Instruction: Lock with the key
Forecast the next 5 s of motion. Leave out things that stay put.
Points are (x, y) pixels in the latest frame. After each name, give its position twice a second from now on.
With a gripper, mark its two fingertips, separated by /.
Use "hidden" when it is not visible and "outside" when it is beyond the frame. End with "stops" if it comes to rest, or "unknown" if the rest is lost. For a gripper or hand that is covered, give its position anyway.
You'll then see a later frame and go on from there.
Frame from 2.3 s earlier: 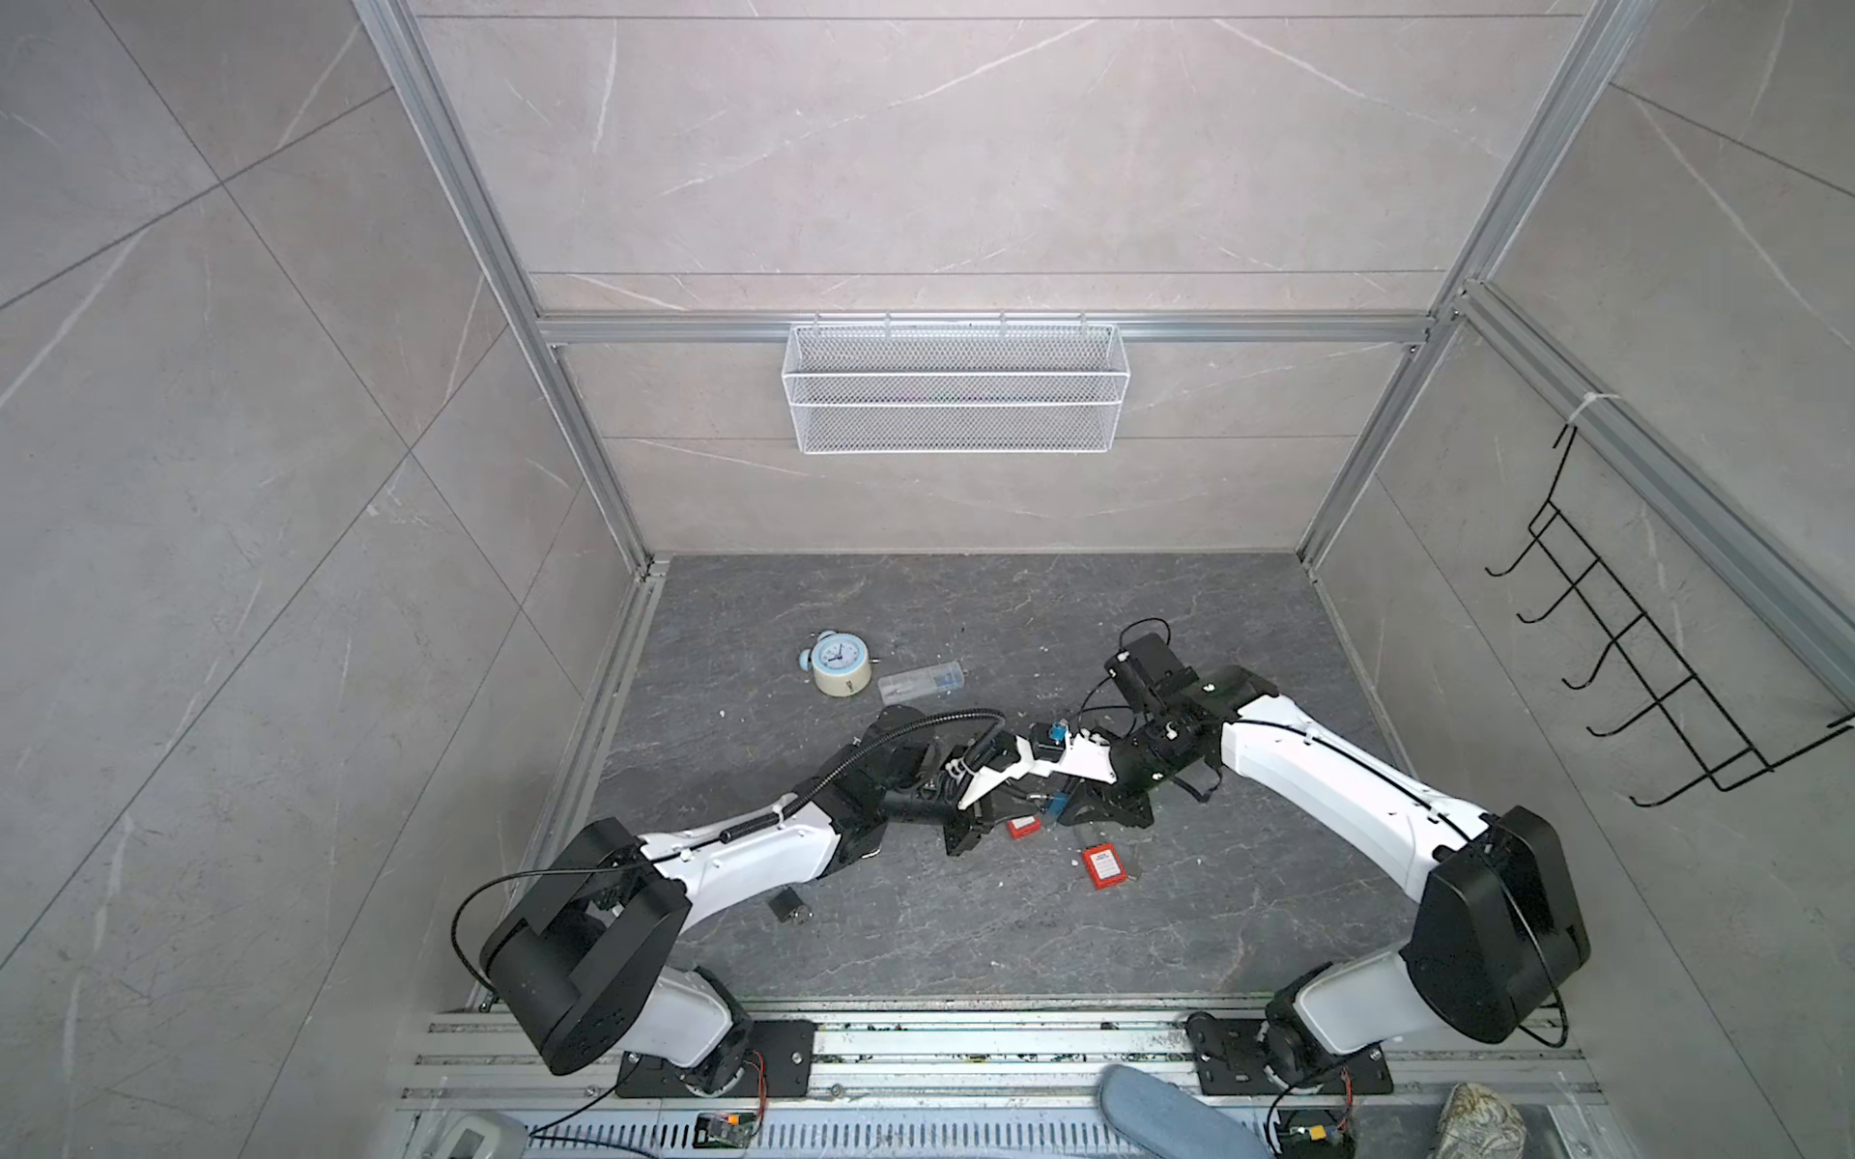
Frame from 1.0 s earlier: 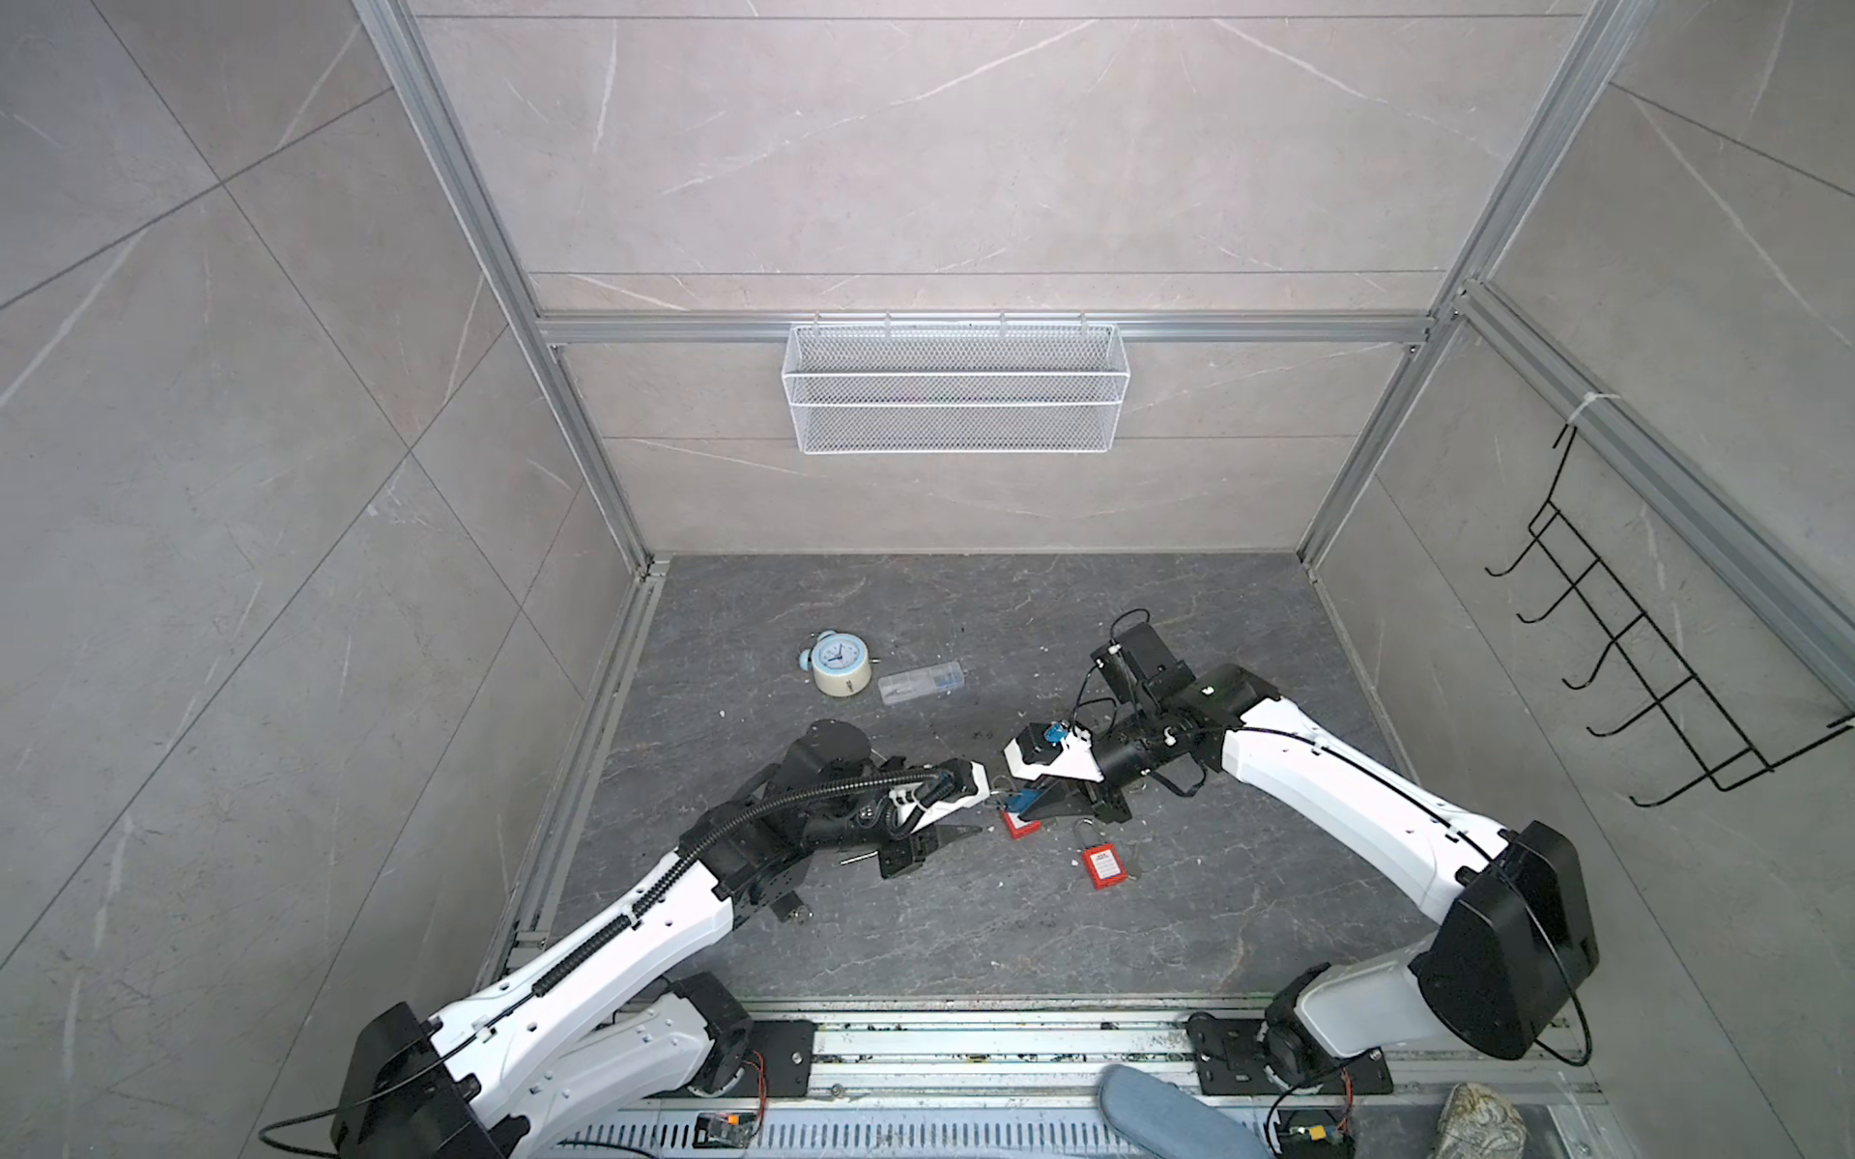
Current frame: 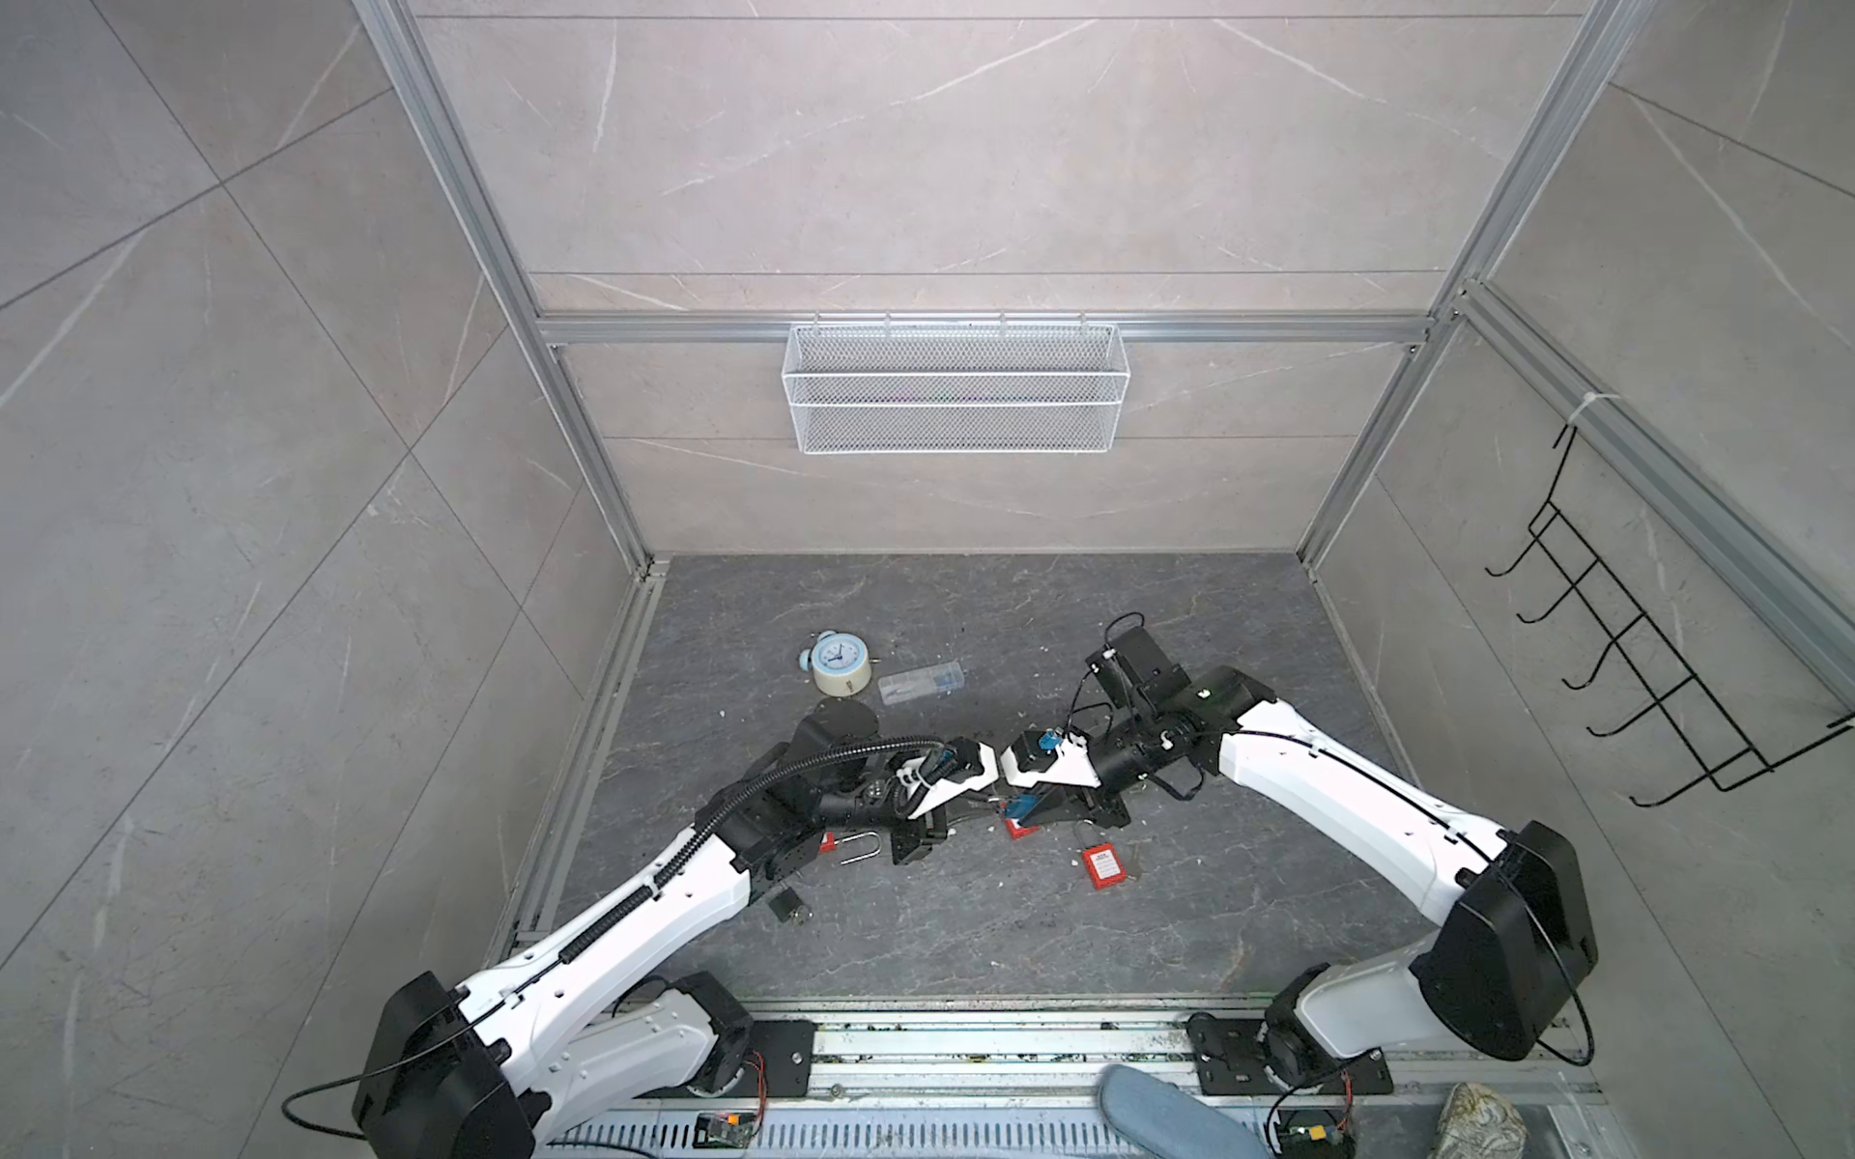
left gripper: (997, 797)/(991, 814) (989, 787)/(983, 803) (983, 780)/(978, 794) (986, 781)/(983, 794) (993, 785)/(990, 796) (1007, 788)/(1004, 800) (1022, 787)/(1019, 800) (1030, 786)/(1027, 800) (1023, 788)/(1020, 803) (1032, 783)/(1030, 798) (1039, 780)/(1036, 795)

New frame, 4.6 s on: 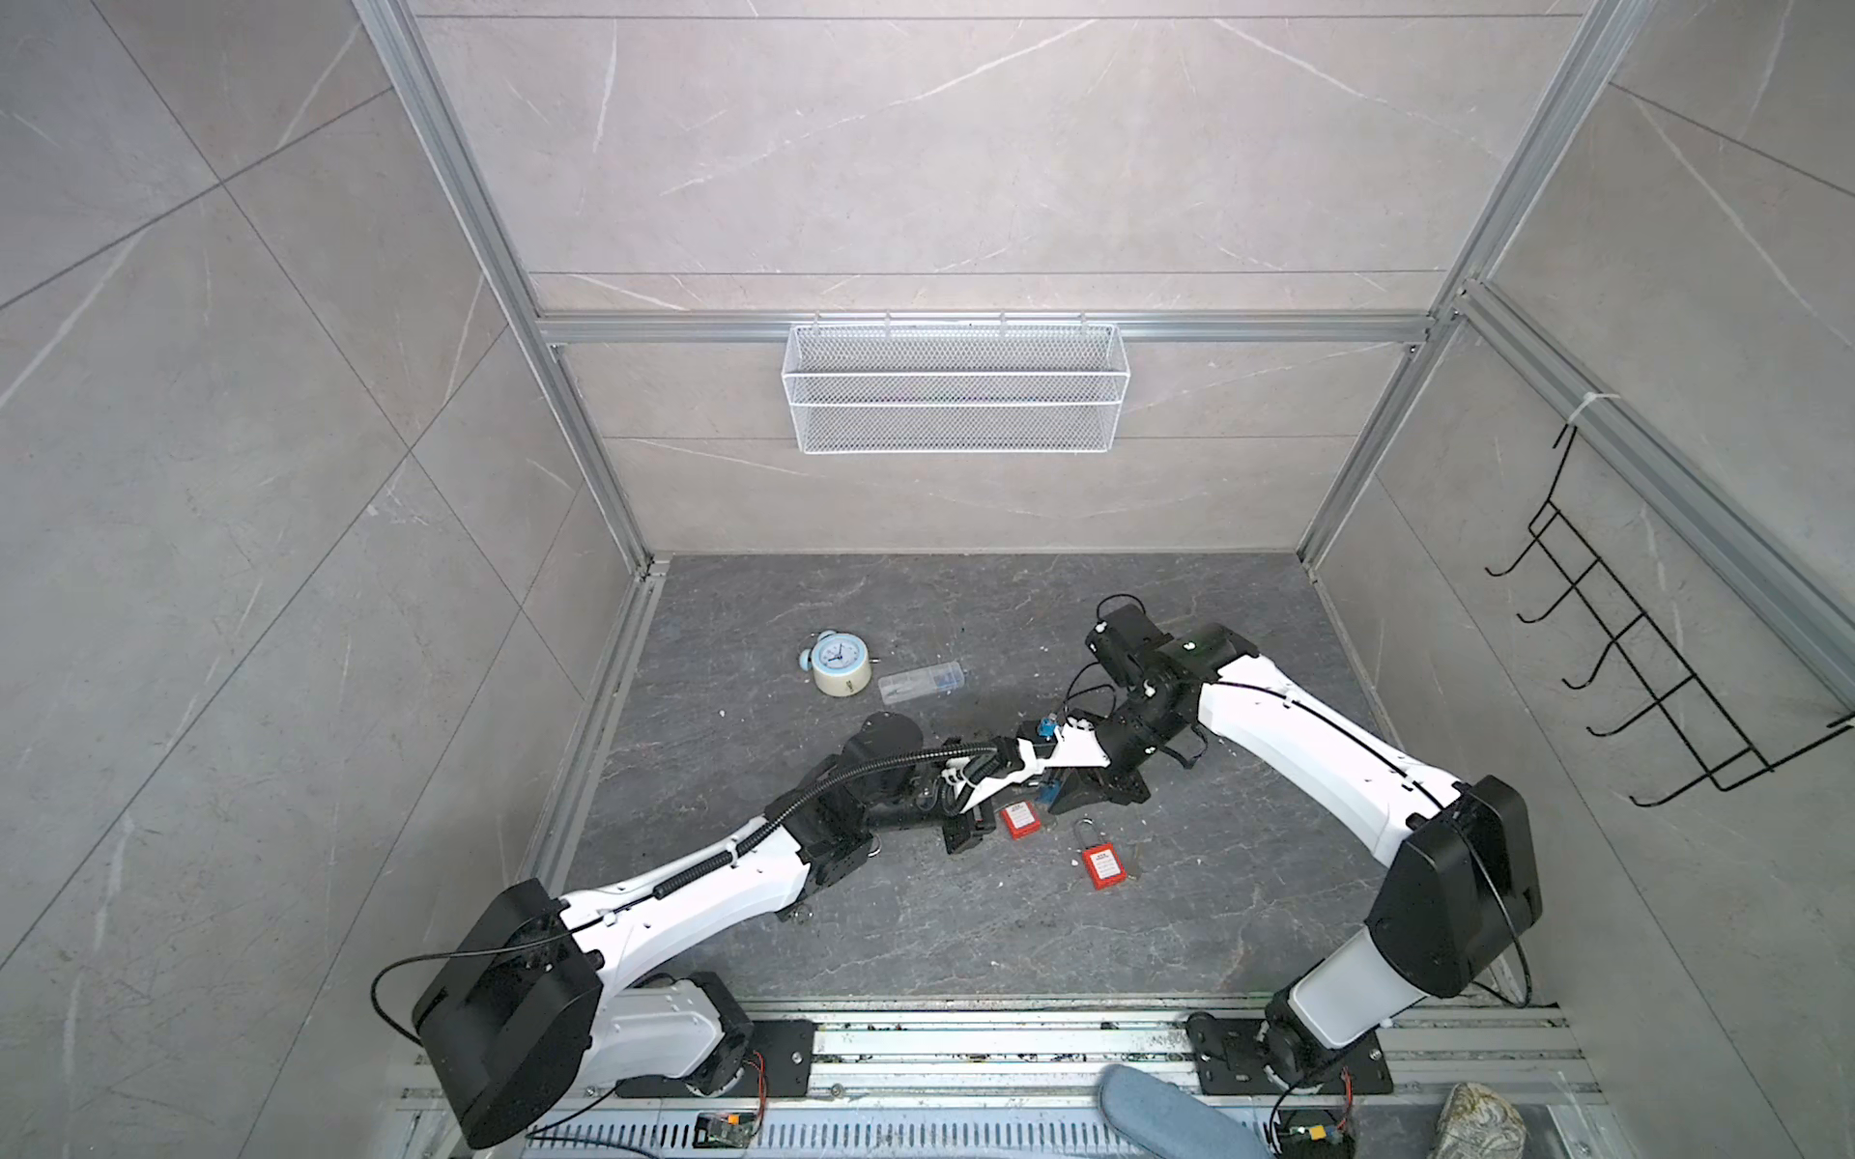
blue padlock: (1049, 791) (1054, 789) (1046, 779) (1048, 779) (1040, 779) (1020, 782) (1009, 788) (998, 794) (991, 790) stops
left gripper: (1035, 782)/(1032, 797) (1040, 780)/(1037, 794) (1031, 775)/(1031, 789) (1031, 776)/(1031, 790) (1023, 779)/(1023, 794) (1006, 794)/(1006, 808) (997, 799)/(999, 813) (989, 804)/(991, 818) (980, 800)/(983, 815) stops
right gripper: (1043, 782)/(1052, 811) (1048, 780)/(1057, 809) (1042, 770)/(1051, 799) (1043, 770)/(1052, 799) (1035, 771)/(1043, 797) (1023, 771)/(1032, 794) (1012, 776)/(1021, 798) (1001, 780)/(1010, 801) (994, 775)/(1004, 796) (993, 767)/(1003, 789) (999, 748)/(1007, 778)

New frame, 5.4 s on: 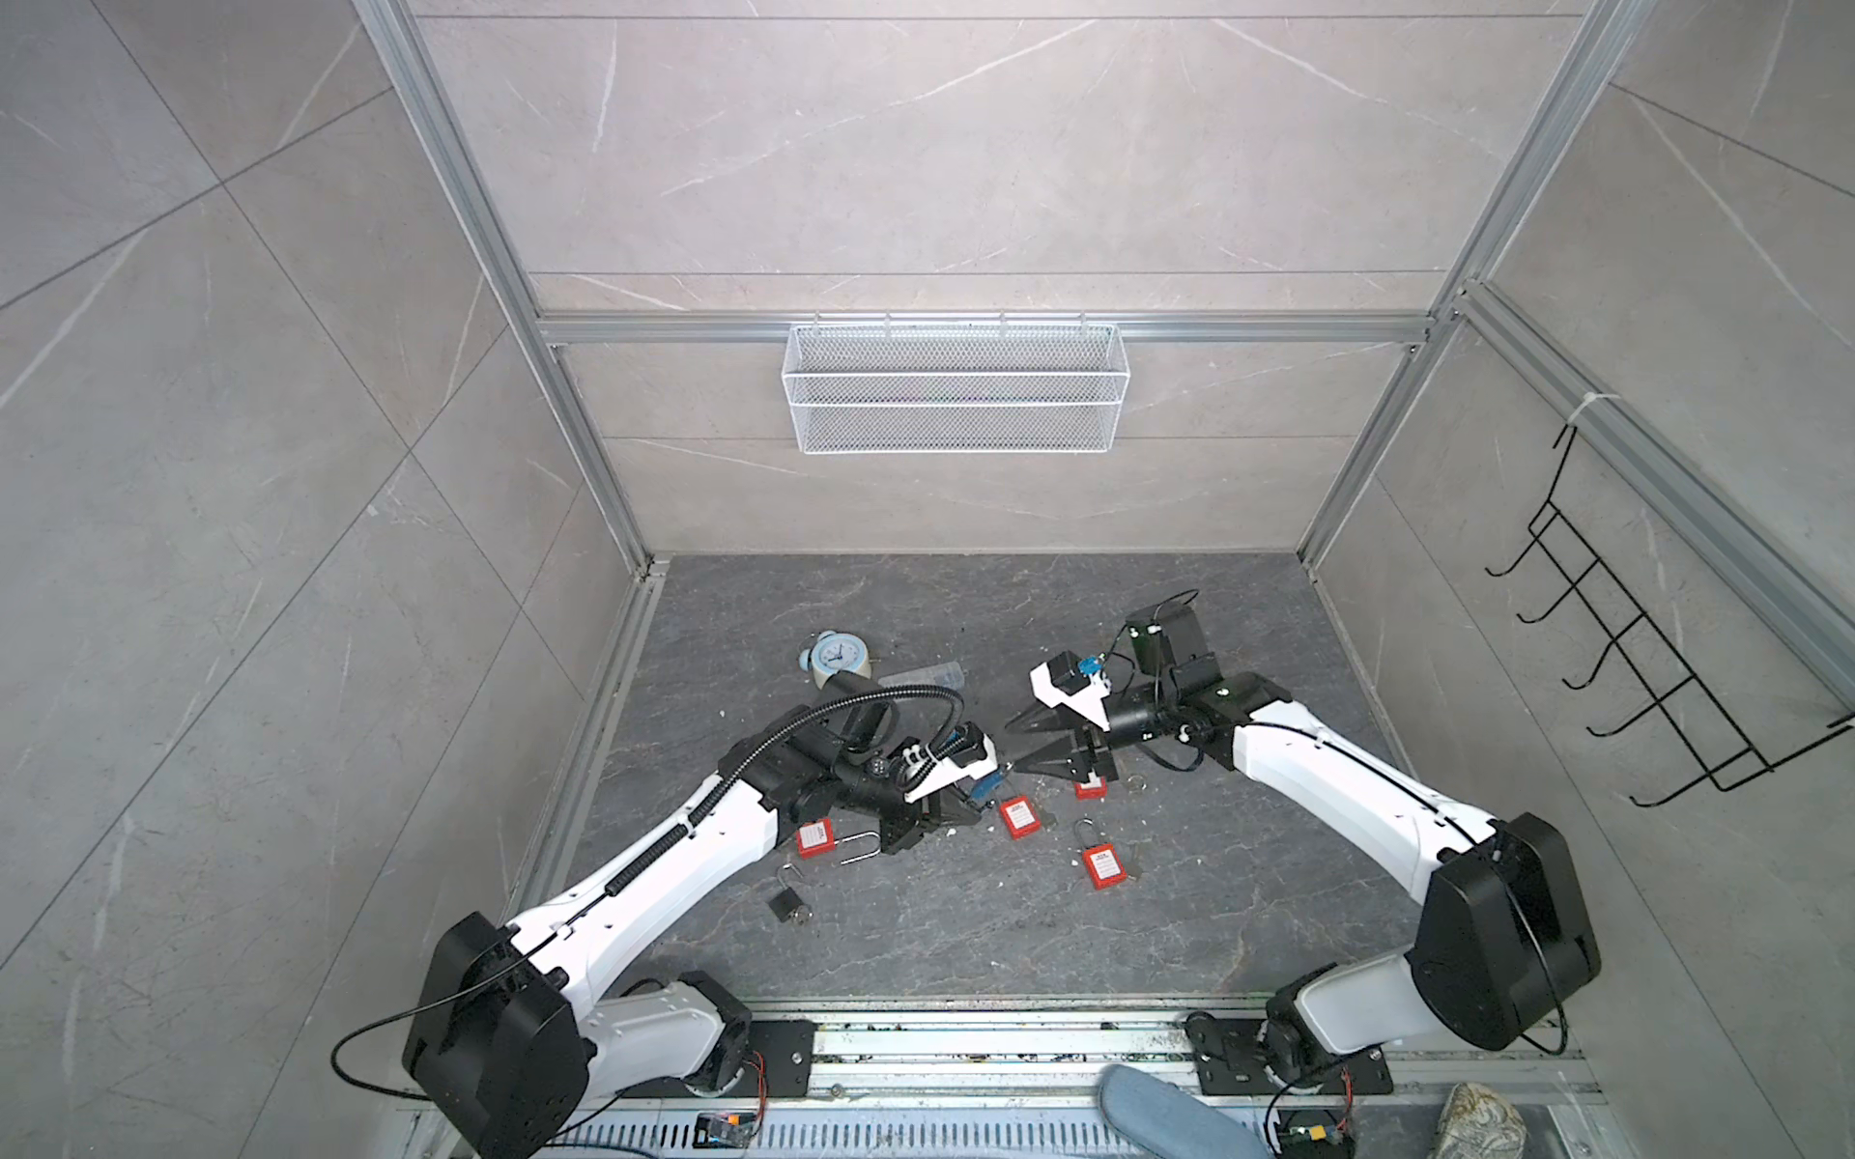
left gripper: (974, 794)/(977, 814) (963, 803)/(961, 825) (956, 806)/(951, 832) (955, 810)/(948, 834) (954, 811)/(945, 837) (954, 811)/(945, 837) (938, 797)/(939, 830) (922, 776)/(936, 816) (928, 751)/(947, 787) (941, 753)/(954, 782) (948, 756)/(955, 774)
right gripper: (1006, 724)/(1012, 765) (1058, 663)/(1043, 739) (1093, 640)/(1064, 695) (1032, 745)/(1022, 784) (987, 800)/(984, 826) (979, 802)/(976, 828) (978, 791)/(977, 817) (982, 773)/(981, 799) (992, 746)/(986, 769) stops

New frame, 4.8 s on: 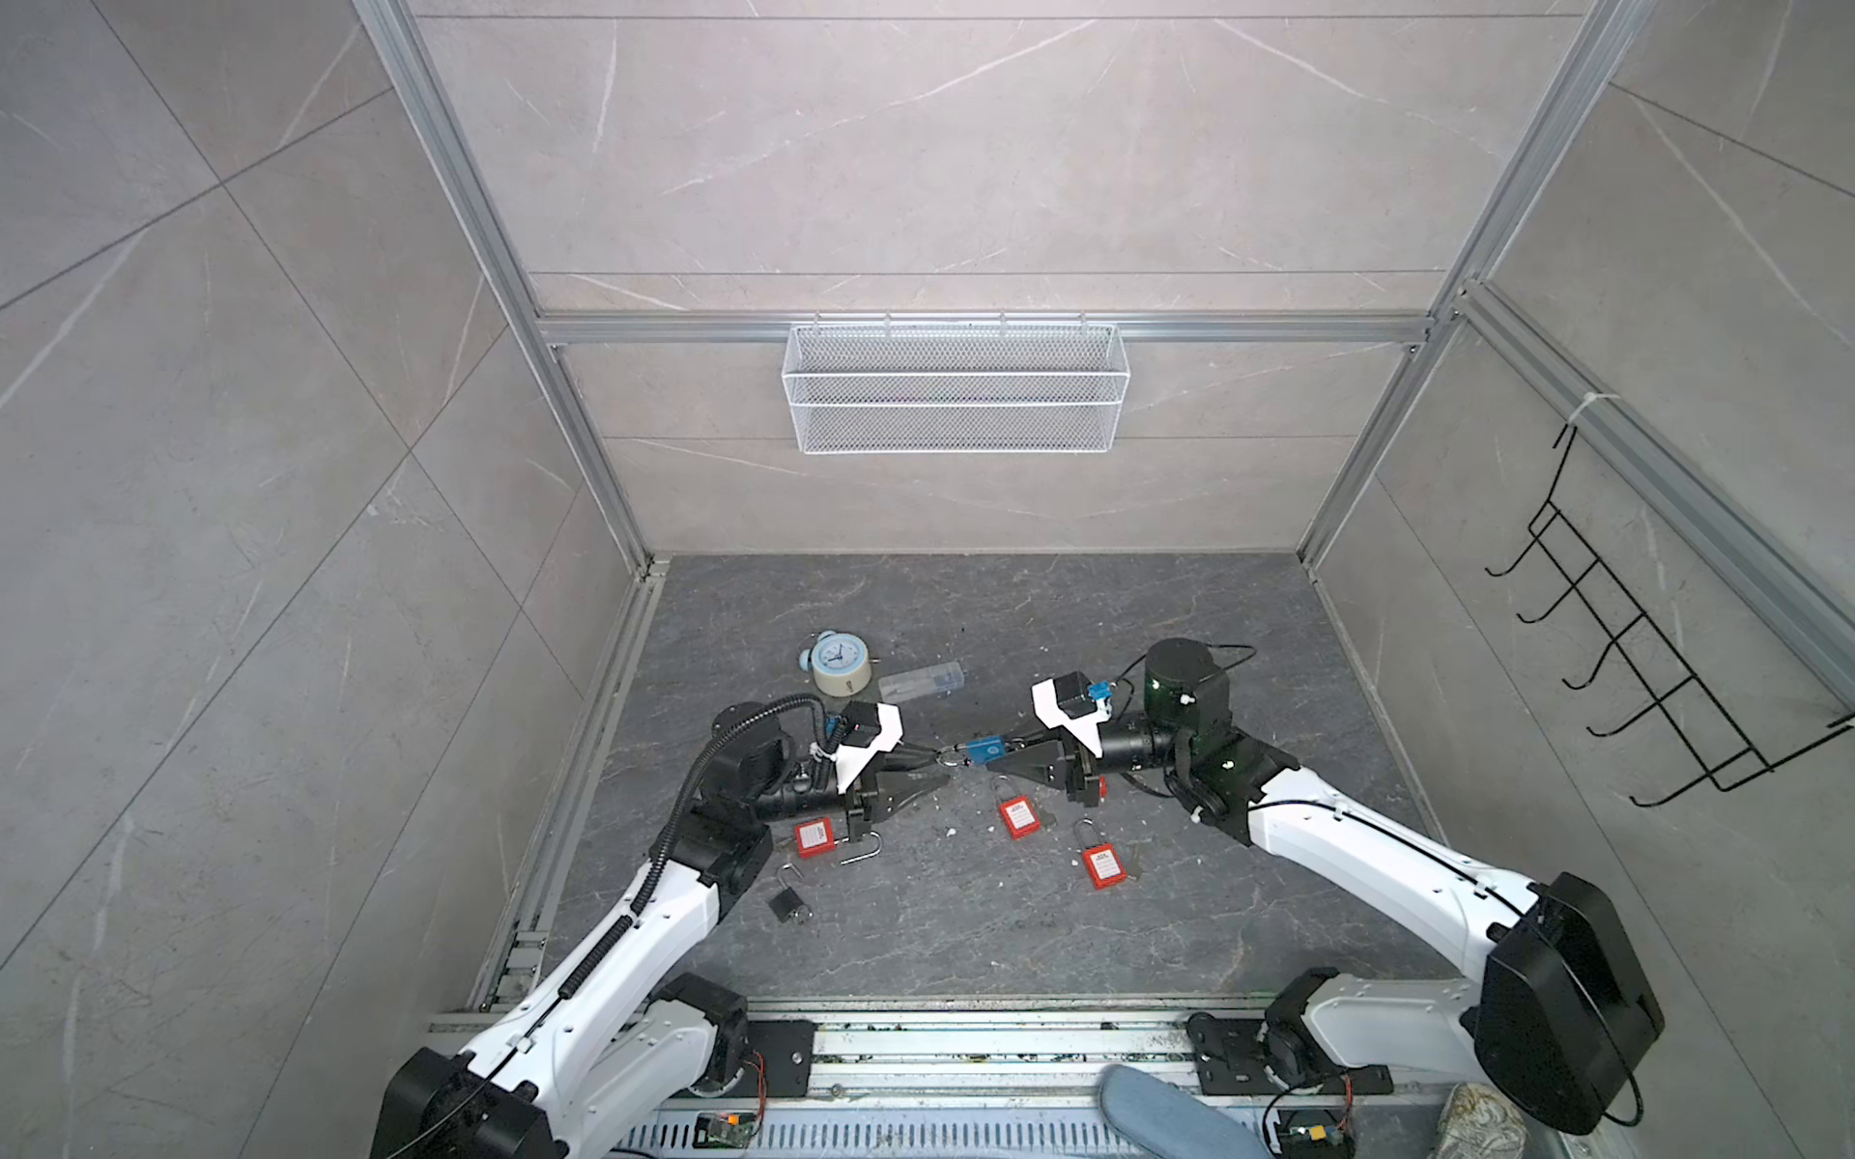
blue padlock: (980, 750) (980, 753) (980, 753) (986, 758) (994, 763) (1006, 777) stops
left gripper: (945, 753)/(954, 777) (954, 759)/(956, 771) (954, 759)/(956, 771) (958, 761)/(960, 773) (963, 764)/(964, 775) (971, 774)/(971, 785) (977, 776)/(977, 787) (975, 772)/(976, 785) stops
right gripper: (994, 742)/(988, 765) (994, 742)/(988, 768) (994, 742)/(988, 768) (1002, 747)/(996, 773) (1011, 754)/(1005, 780) (1014, 768)/(1009, 800) (1013, 770)/(1007, 799) (1008, 768)/(999, 798) stops

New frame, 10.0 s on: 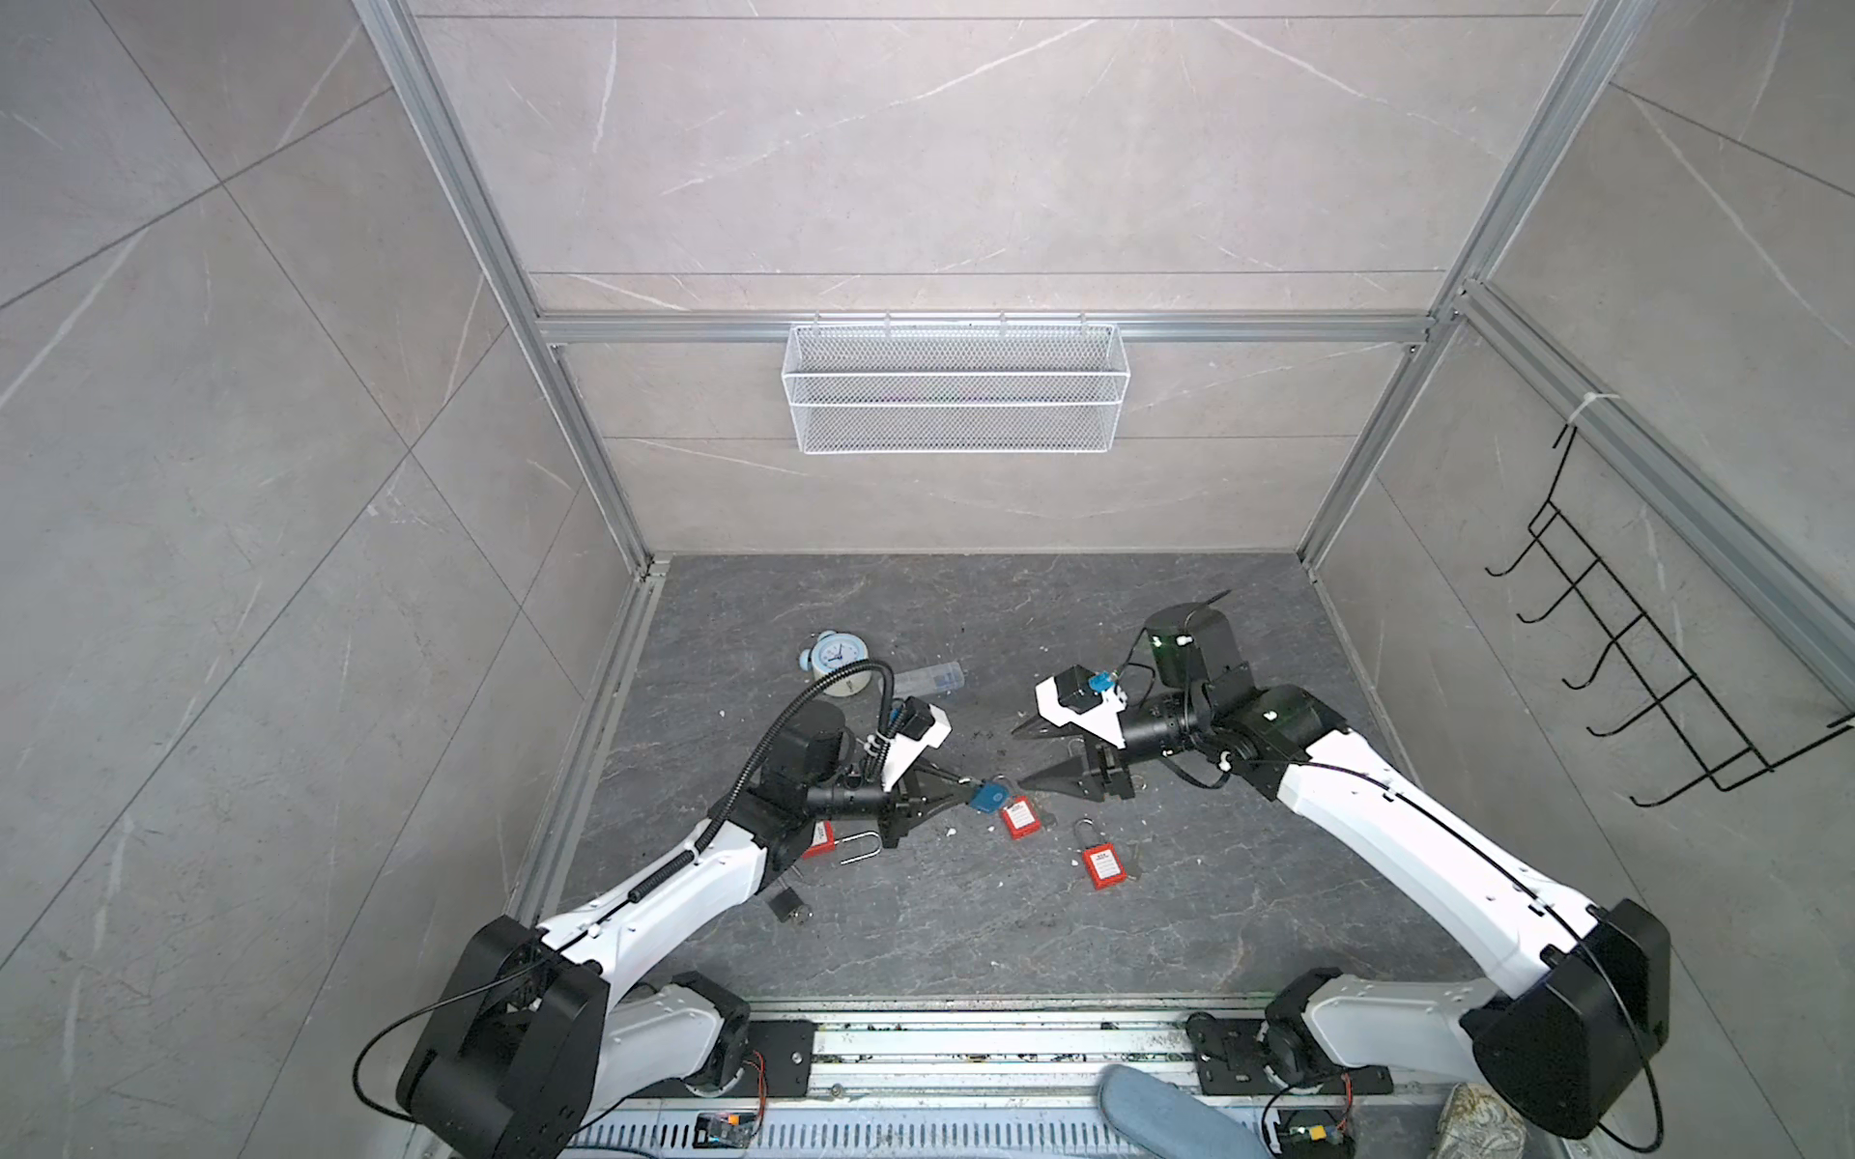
blue padlock: (988, 797) (991, 797) (997, 800) (997, 800) (1003, 811) (998, 810) (994, 808) (965, 791) (965, 820) (959, 828) (953, 837)
left gripper: (974, 782)/(971, 797) (977, 782)/(974, 797) (983, 785)/(980, 800) (983, 785)/(980, 800) (988, 794)/(985, 808) (983, 791)/(978, 807) (977, 788)/(971, 806) (959, 774)/(954, 785) (965, 797)/(956, 806) (953, 791)/(943, 799) (941, 785)/(930, 793)
right gripper: (1014, 730)/(1017, 782) (1035, 794)/(1035, 829) (1017, 806)/(1020, 829) (1014, 806)/(1020, 829) (1020, 803)/(1023, 823) (1025, 814)/(1026, 832) (1029, 826)/(1029, 840) (1023, 808)/(1029, 820) (1017, 820)/(1023, 832) (1003, 814)/(1010, 827) (988, 808)/(997, 822)

